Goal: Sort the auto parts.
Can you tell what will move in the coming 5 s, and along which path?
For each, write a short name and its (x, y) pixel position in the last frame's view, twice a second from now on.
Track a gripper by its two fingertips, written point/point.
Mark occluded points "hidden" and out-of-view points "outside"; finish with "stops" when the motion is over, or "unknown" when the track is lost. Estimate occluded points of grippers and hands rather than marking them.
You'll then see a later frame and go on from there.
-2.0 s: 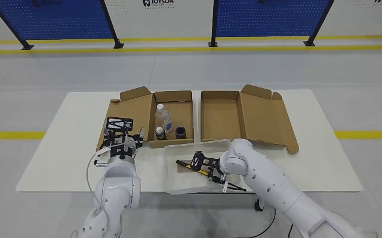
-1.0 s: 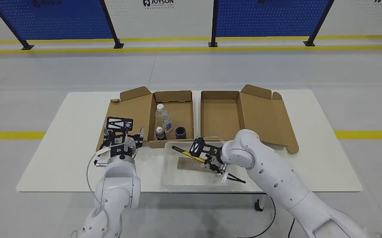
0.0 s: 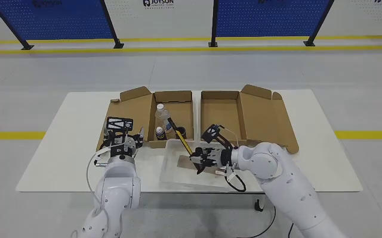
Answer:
hammer with yellow and black handle: (186, 146) (194, 132) (212, 114) (225, 109) (226, 115) (226, 121) stops
robot's right gripper: (193, 156)/(198, 152) (195, 152)/(200, 148) (220, 119)/(226, 117) (230, 116)/(236, 114) (227, 122)/(233, 121) (217, 119)/(242, 113) (204, 109)/(230, 92) (200, 136)/(225, 114) (204, 169)/(229, 146) (205, 172)/(229, 149) (202, 176)/(226, 156)

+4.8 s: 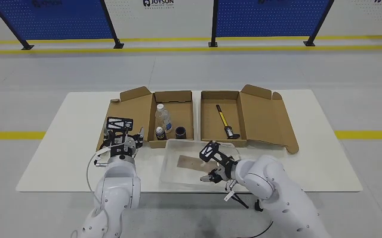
robot's right gripper: (202, 177)/(225, 154) (203, 175)/(228, 158) (201, 175)/(226, 160) (200, 175)/(223, 160) (191, 177)/(213, 162) (197, 171)/(220, 156) (196, 177)/(219, 162) (197, 169)/(221, 151) (205, 169)/(223, 155) (210, 168)/(221, 160) (210, 169)/(220, 162)

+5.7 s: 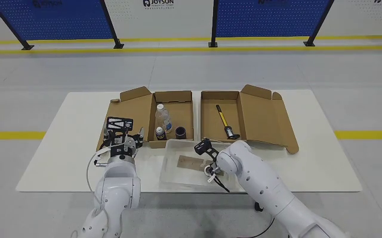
white tape roll: (209, 170) (208, 168) (205, 158) (212, 154) (216, 152) (219, 151) (223, 130) (222, 123) (220, 129) (220, 134) (221, 134)
robot's right gripper: (212, 170)/(219, 164) (214, 166)/(215, 165) (210, 156)/(210, 155) (215, 150)/(215, 150) (215, 157)/(215, 157) (220, 151)/(220, 151) (233, 122)/(233, 122) (228, 121)/(229, 120) (225, 129)/(225, 129) (220, 132)/(230, 129) (209, 110)/(233, 105)

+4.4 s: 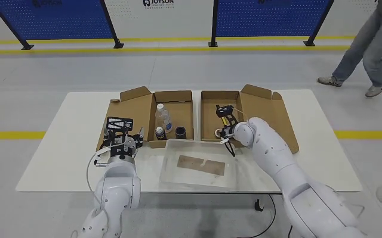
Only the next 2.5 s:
robot's right gripper: (221, 131)/(229, 130) (211, 116)/(232, 112) (217, 98)/(244, 95) (253, 115)/(285, 117) (263, 120)/(295, 123) (263, 120)/(295, 123)

